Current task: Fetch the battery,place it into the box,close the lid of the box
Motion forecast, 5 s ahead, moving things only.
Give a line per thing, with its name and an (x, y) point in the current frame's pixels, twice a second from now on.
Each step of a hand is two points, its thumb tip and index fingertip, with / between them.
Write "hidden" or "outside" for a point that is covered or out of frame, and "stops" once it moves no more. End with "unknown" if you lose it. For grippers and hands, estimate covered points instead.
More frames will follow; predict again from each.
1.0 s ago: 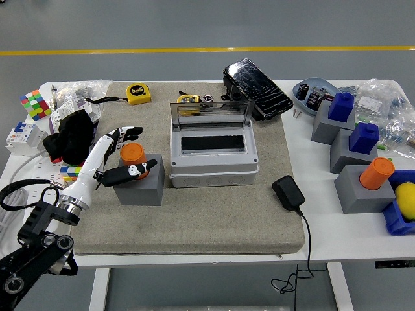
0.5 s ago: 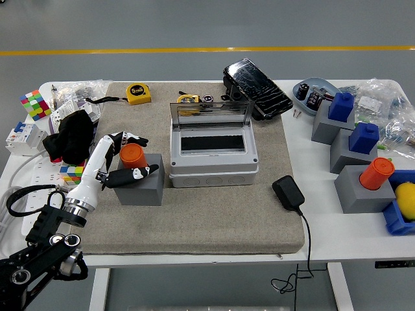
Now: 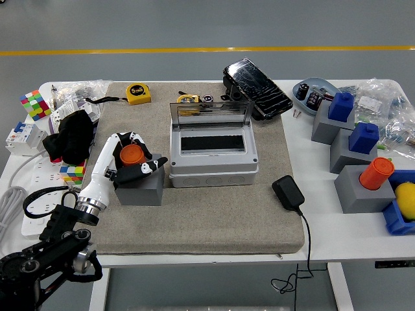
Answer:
orange cylindrical battery: (134, 162) (134, 161) (157, 141) (217, 140) (231, 142) (224, 143) (211, 153) (211, 151) (213, 144) (224, 146) (224, 146)
left robot hand: (167, 159)/(152, 157) (166, 145)/(153, 154) (193, 137)/(178, 133) (246, 161)/(245, 125) (250, 167)/(257, 130) (243, 164)/(257, 129) (240, 165)/(262, 131) (231, 164)/(253, 130) (226, 153)/(247, 118) (232, 126)/(240, 84) (236, 142)/(229, 101)

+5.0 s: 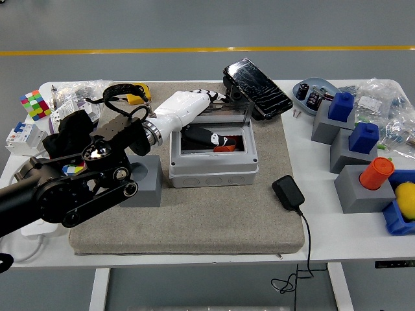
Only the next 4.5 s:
transparent box lid: (211, 115) (211, 126) (212, 139) stops
left robot hand: (236, 142)/(229, 101) (229, 163)/(223, 121) (230, 174)/(223, 135) (190, 122)/(182, 91) (89, 47)/(83, 37) (16, 34)/(13, 30) (1, 39)/(0, 32) (0, 39)/(0, 29) (0, 40)/(0, 30) (0, 43)/(2, 34)

